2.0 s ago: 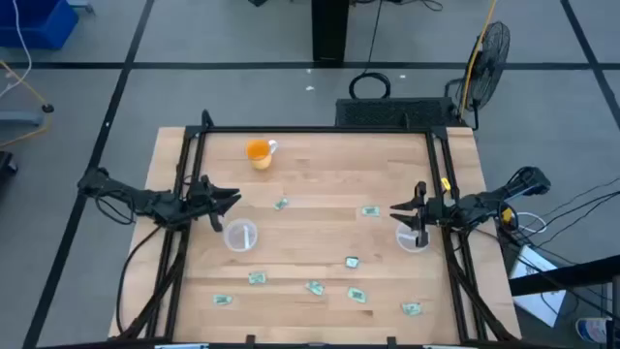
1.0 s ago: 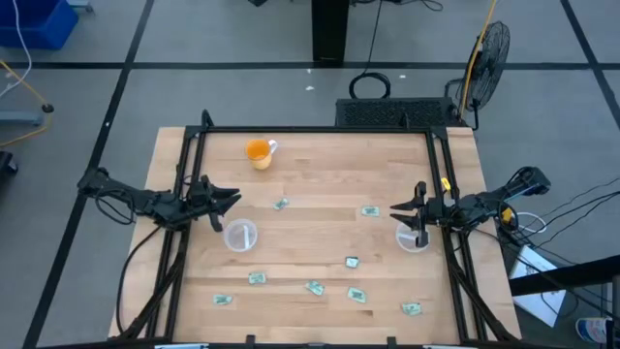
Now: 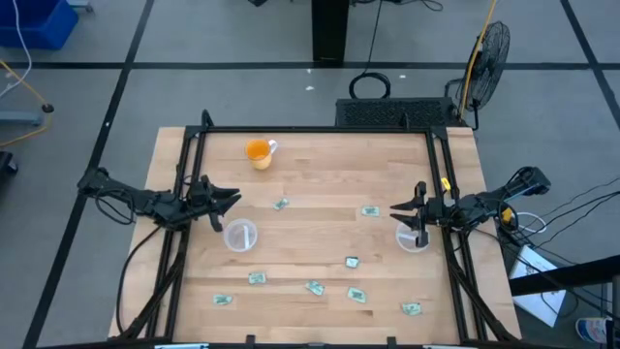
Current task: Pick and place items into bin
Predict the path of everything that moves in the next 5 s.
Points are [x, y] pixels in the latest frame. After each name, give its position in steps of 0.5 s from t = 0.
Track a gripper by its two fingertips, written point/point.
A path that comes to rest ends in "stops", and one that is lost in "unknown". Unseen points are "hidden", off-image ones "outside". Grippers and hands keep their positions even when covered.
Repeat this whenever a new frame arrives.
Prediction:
robot's left gripper: [240, 191]/[241, 196] [240, 191]/[241, 196] [240, 191]/[241, 196] [240, 191]/[241, 196] [240, 191]/[241, 196] [237, 185]/[240, 191] [229, 172]/[232, 178] [236, 172]/[240, 179] [265, 186]/[268, 192] [279, 198]/[282, 203] [279, 203]/[282, 208]

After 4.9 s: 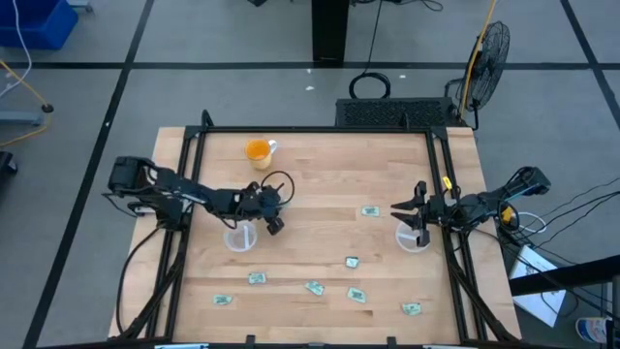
robot's left gripper: [279, 204]/[282, 209] [280, 204]/[280, 204] [255, 214]/[255, 214] [238, 242]/[238, 242] [238, 236]/[239, 237] [240, 238]/[241, 240] [240, 231]/[245, 240] [251, 223]/[254, 232] [262, 207]/[266, 215] stops
robot's right gripper: [390, 214]/[390, 208] [392, 211]/[392, 205] [394, 209]/[394, 203] [394, 206]/[394, 200] [398, 201]/[399, 195] [396, 198]/[397, 192] [382, 206]/[384, 199] [372, 216]/[374, 205] [372, 208]/[376, 199] [374, 208]/[375, 202] [373, 205]/[373, 205]

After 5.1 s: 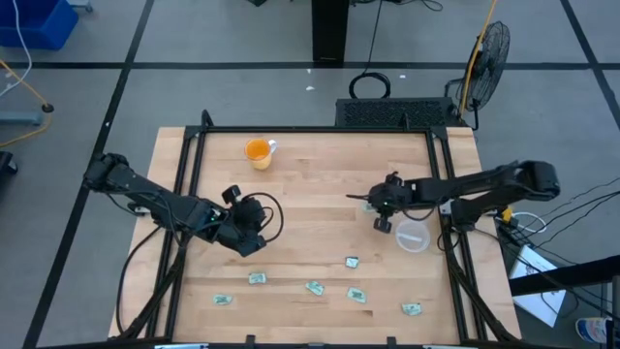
robot's left gripper: [262, 207]/[266, 216] [262, 208]/[266, 216] [262, 207]/[266, 215] [262, 207]/[267, 215] [262, 209]/[266, 217] [268, 214]/[272, 222] [268, 244]/[270, 252] [271, 253]/[272, 261] stops
robot's right gripper: [372, 205]/[372, 204] [410, 223]/[410, 223] [415, 237]/[415, 237] [415, 235]/[415, 235] [414, 238]/[415, 236] [411, 243]/[413, 238] [360, 258]/[359, 250] [355, 259]/[355, 250] [355, 256]/[355, 252] [356, 257]/[356, 257] [360, 258]/[360, 258]

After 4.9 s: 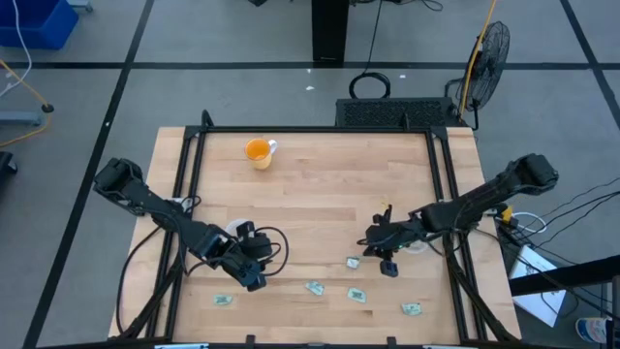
robot's left gripper: [271, 252]/[273, 261] [271, 251]/[273, 260] [271, 251]/[273, 260] [271, 251]/[273, 260] [272, 251]/[274, 259] [272, 250]/[274, 259] [272, 249]/[274, 258] [273, 258]/[275, 266] [261, 276]/[264, 285] [258, 271]/[261, 280] [257, 269]/[259, 275]
robot's right gripper: [362, 255]/[362, 255] [354, 273]/[350, 263] [355, 266]/[352, 258] [354, 259]/[354, 258] [402, 240]/[402, 239] [418, 236]/[419, 236] [414, 236]/[414, 232] [402, 242]/[402, 237] [388, 246]/[386, 241] [380, 241]/[378, 235] [378, 238]/[376, 232]

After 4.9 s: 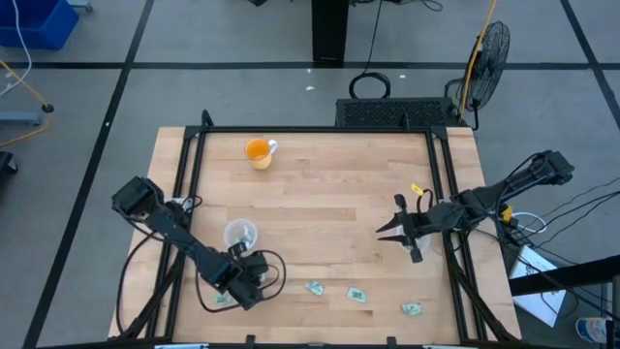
robot's left gripper: [257, 269]/[259, 277] [261, 269]/[261, 270] [243, 231]/[243, 231] [242, 234]/[242, 234] [241, 231]/[243, 233] [243, 232]/[246, 236] [257, 228]/[259, 233] [260, 221]/[262, 225] [260, 222]/[262, 226] [268, 225]/[270, 229] [280, 229]/[282, 233]
robot's right gripper: [378, 238]/[376, 232] [378, 238]/[376, 232] [378, 238]/[376, 232] [378, 238]/[376, 232] [378, 238]/[376, 232] [376, 239]/[374, 233] [367, 254]/[364, 243] [363, 288]/[358, 279] [362, 295]/[356, 286] [359, 296]/[354, 287] [357, 291]/[356, 289]

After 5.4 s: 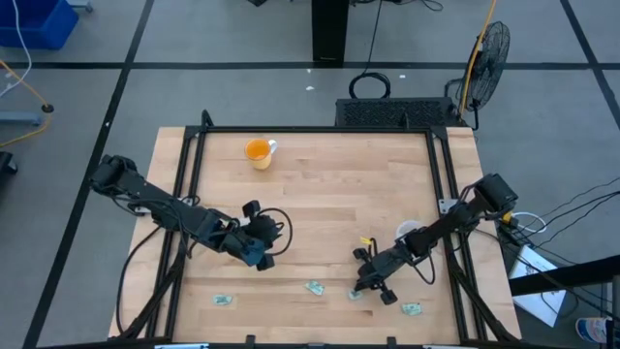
small green packet: [356, 293] [364, 292] hidden hidden hidden hidden hidden hidden hidden hidden [413, 242]
robot's left gripper: [281, 229]/[282, 234] [281, 229]/[282, 234] [281, 229]/[282, 234] [281, 229]/[282, 234] [281, 229]/[282, 234] [282, 229]/[283, 234] [293, 229]/[294, 234] [268, 265]/[269, 270] [238, 305]/[240, 309] [217, 316]/[220, 319] [223, 302]/[226, 306]
robot's right gripper: [358, 291]/[358, 291] [370, 278]/[370, 278] [410, 236]/[410, 236] [412, 232]/[412, 232] [410, 235]/[410, 235] [410, 236]/[410, 231] [402, 239]/[402, 232] [375, 247]/[373, 239] [361, 243]/[359, 235] [352, 234]/[350, 228] [348, 224]/[347, 217]

